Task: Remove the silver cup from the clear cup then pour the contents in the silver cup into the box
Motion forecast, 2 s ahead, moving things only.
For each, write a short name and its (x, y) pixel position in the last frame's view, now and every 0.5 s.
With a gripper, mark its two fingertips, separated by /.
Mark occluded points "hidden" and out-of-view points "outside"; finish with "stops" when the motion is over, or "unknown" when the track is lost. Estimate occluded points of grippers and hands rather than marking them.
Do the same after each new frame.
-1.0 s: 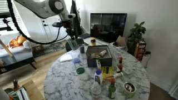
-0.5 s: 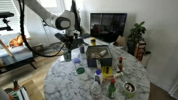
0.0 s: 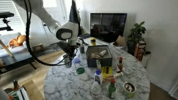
silver cup: (68, 61) (71, 62) stops
gripper: (71, 60)/(70, 60) (73, 61)/(73, 61) (73, 62)/(73, 62) (75, 61)/(72, 59) (76, 49)/(70, 45)

